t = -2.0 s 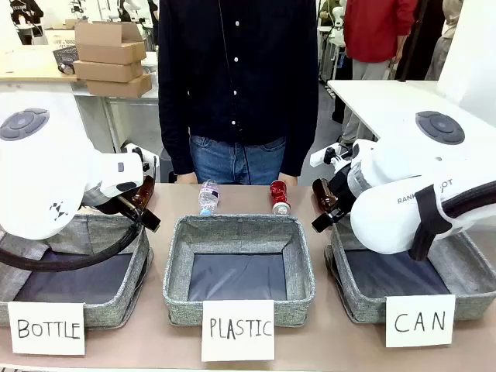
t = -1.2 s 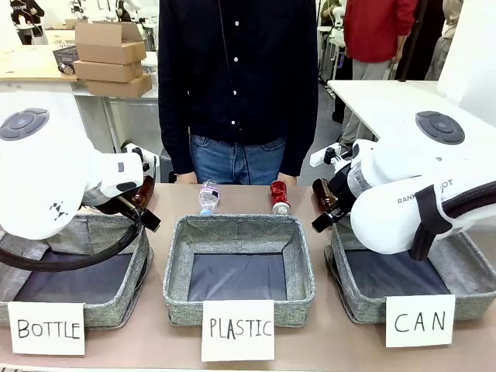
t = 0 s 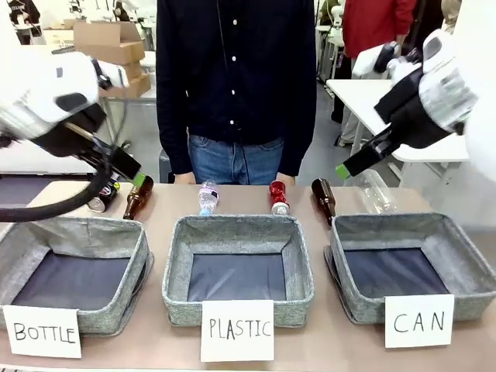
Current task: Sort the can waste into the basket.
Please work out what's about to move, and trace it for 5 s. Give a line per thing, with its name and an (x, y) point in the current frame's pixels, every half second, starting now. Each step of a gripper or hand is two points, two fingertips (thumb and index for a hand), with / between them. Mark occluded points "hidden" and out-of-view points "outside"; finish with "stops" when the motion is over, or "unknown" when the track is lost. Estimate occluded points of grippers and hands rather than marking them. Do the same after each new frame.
large clear plastic bottle: (378, 195) (378, 195) (378, 195) (371, 183) (353, 151) hidden hidden (211, 167) (236, 275) stops
hand on the left: (195, 190)/(188, 198) (195, 190)/(188, 198) (195, 190)/(188, 198) (193, 190)/(186, 197) (193, 189)/(186, 197) (192, 189)/(185, 197) (192, 189)/(185, 197) (190, 186)/(183, 194) (184, 182)/(178, 191) (180, 188)/(173, 196) (177, 189)/(171, 197)
hand on the right: (278, 190)/(284, 198) (280, 190)/(286, 198) (322, 178)/(330, 185) (370, 156)/(385, 159) (337, 144)/(356, 141) outside outside (217, 170)/(245, 198) (237, 248)/(248, 282) (266, 149)/(267, 159) (272, 180)/(276, 189)
robot's left gripper: (138, 179)/(105, 164) (113, 121)/(98, 129) (47, 116)/(60, 151) (46, 111)/(60, 147) (46, 114)/(57, 150) (109, 139)/(88, 160) (113, 170)/(86, 182) (109, 168)/(80, 175) (109, 189)/(81, 187) (115, 201)/(97, 200) (118, 197)/(102, 196)
robot's right gripper: (372, 152)/(342, 172) (400, 154)/(383, 140) (452, 139)/(459, 92) (448, 150)/(453, 106) stops

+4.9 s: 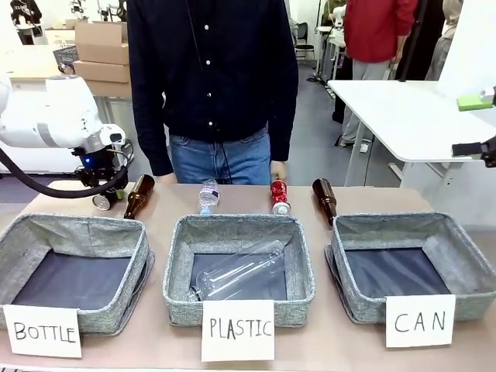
black Pepsi can: (109, 194) (107, 186) (105, 160) (83, 199) (88, 199) (255, 209) (391, 224) (432, 231) (434, 245) (430, 266) (428, 283)
brown glass bottle: (325, 201) (325, 201) (325, 201) (325, 201) (310, 147) (257, 46) (235, 2) (238, 2) (239, 3) stops
hand on the left: (177, 189)/(171, 197) (177, 189)/(171, 197) (186, 190)/(180, 197) (193, 190)/(186, 198) (193, 190)/(186, 198) (192, 191)/(185, 199) (191, 191)/(184, 199) outside outside outside (191, 191)/(184, 198)
hand on the right: (272, 180)/(277, 188) (270, 181)/(275, 190) (285, 166)/(290, 172) (309, 193)/(327, 195) (295, 147)/(317, 154) (252, 50)/(263, 48) (234, 6)/(241, 0) (236, 6)/(244, 0) (237, 6)/(245, 1) stops
robot's left gripper: (114, 198)/(107, 197) (116, 191)/(104, 191) (117, 151)/(108, 154) (77, 218)/(82, 218) (85, 203)/(88, 205) (254, 206)/(256, 199) (414, 247)/(400, 232) (439, 252)/(425, 238) (438, 254)/(424, 240) (435, 250)/(413, 228) (397, 245)/(368, 221)
robot's right gripper: (450, 150)/(455, 105) (450, 150)/(455, 105) (450, 150)/(455, 105) (450, 149)/(455, 105) (451, 149)/(455, 105) outside outside outside outside outside outside

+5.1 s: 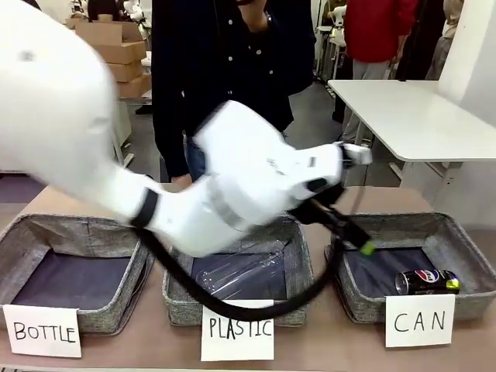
brown glass bottle: (242, 1) hidden hidden hidden hidden (77, 277) stops
hand on the left: (191, 191)/(184, 198) (207, 165)/(202, 176) (220, 144)/(217, 157) outside (188, 19)/(180, 2) (92, 271)/(60, 289) (143, 157)/(133, 169) (179, 189)/(173, 197) (177, 189)/(171, 197) (173, 191)/(160, 196) (153, 198)/(126, 197)
hand on the right: (238, 2)/(247, 0) (238, 2)/(247, 0) (239, 2)/(248, 0) (244, 2)/(254, 0) (276, 179)/(285, 184) (277, 175)/(283, 181) (275, 180)/(281, 186) (267, 183)/(274, 188) (269, 183)/(274, 188) (269, 184)/(274, 190) outside
robot's left gripper: (376, 247)/(346, 225) (266, 172)/(243, 181) (118, 120)/(116, 153) (51, 76)/(66, 121) (67, 85)/(77, 128) stops
robot's right gripper: outside outside/(494, 149) (446, 200)/(422, 149) (397, 175)/(382, 118) (407, 183)/(388, 127) (407, 183)/(388, 128) (401, 185)/(377, 131) (339, 173)/(302, 156) (334, 172)/(297, 159) (303, 188)/(273, 179) (291, 201)/(263, 196)

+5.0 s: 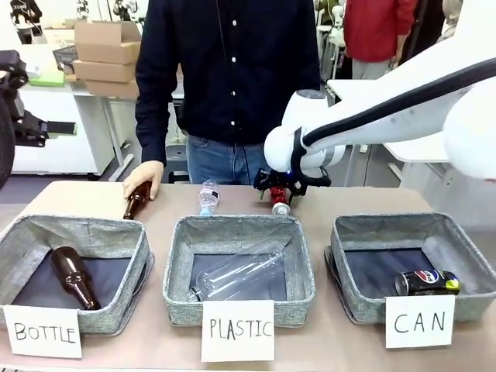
red soda can: (280, 198) (280, 198) (281, 198) (290, 192) (355, 184) (400, 206) (370, 258) (362, 269) stops
brown glass bottle: (74, 277) (74, 277) (74, 277) (74, 277) (74, 277) (69, 279) (60, 280) (59, 281) (61, 281) (65, 280) (68, 280)
brown glass bottle: (139, 197) (170, 146) hidden hidden (86, 235) (103, 265) (101, 276) stops
hand on the left: (153, 198)/(126, 197) (187, 147)/(159, 156) outside (205, 4)/(190, 0) (128, 181)/(92, 188) (118, 253)/(89, 272) (159, 181)/(147, 191) (175, 180)/(168, 187) (180, 189)/(174, 197) (190, 182)/(183, 188) (208, 181)/(195, 188)
hand on the right: outside outside outside outside (280, 184)/(286, 188) (277, 183)/(283, 187) (275, 185)/(282, 190) (268, 185)/(275, 189) (267, 184)/(273, 188) (274, 185)/(279, 190) (282, 186)/(288, 191)
robot's right gripper: (291, 201)/(263, 196) (282, 197)/(273, 195) (283, 198)/(277, 197) (292, 195)/(278, 193) (358, 177)/(342, 177) (405, 210)/(390, 210) (408, 209)/(385, 209) (408, 202)/(378, 198) (372, 143)/(364, 105) (373, 150)/(361, 114) (374, 151)/(362, 115)

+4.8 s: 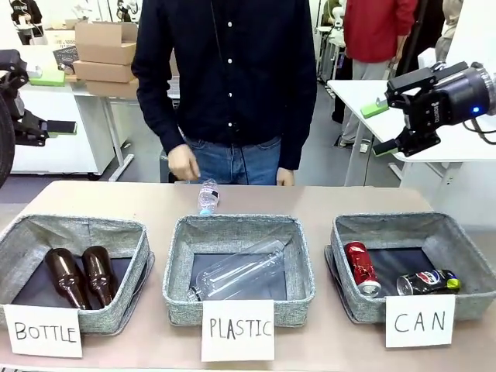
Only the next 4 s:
small water bottle with blue cap: (208, 198) (210, 198) (257, 2) hidden (206, 205) (196, 275) stops
hand on the left: (198, 174)/(191, 180) (222, 191)/(201, 199) (257, 7)/(245, 1) outside (226, 193)/(191, 206) (222, 255)/(181, 272) (213, 174)/(201, 183) (186, 183)/(180, 191) (177, 190)/(171, 198)
hand on the right: (279, 186)/(284, 191) (286, 185)/(292, 190) (288, 185)/(293, 191) (288, 186)/(293, 191) (287, 185)/(292, 190) (286, 184)/(292, 187) (280, 185)/(286, 189) (272, 185)/(277, 189) (267, 186)/(273, 191)

